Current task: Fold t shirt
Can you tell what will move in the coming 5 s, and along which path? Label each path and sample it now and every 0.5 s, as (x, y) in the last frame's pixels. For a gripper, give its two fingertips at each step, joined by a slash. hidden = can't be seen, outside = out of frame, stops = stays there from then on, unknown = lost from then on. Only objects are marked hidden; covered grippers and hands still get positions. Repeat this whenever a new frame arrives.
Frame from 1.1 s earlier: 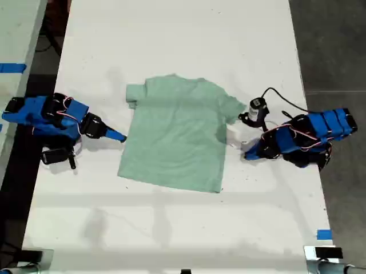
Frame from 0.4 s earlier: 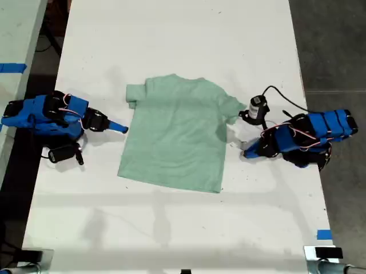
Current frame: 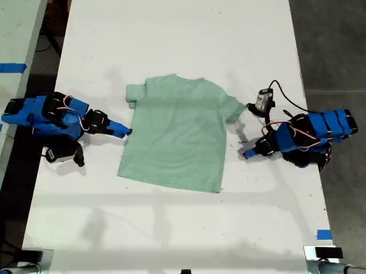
robot's left gripper: (127, 137)/(130, 136) (127, 103)/(127, 102) (125, 98)/(125, 98) stops
robot's right gripper: (247, 155)/(246, 155) (245, 140)/(244, 140) (245, 138)/(244, 138) (245, 138)/(245, 138) (250, 129)/(249, 129) (247, 108)/(232, 108) (241, 92)/(240, 92) (200, 112)/(191, 116) (244, 121)/(243, 121) (246, 133)/(245, 134) (246, 133)/(245, 134)

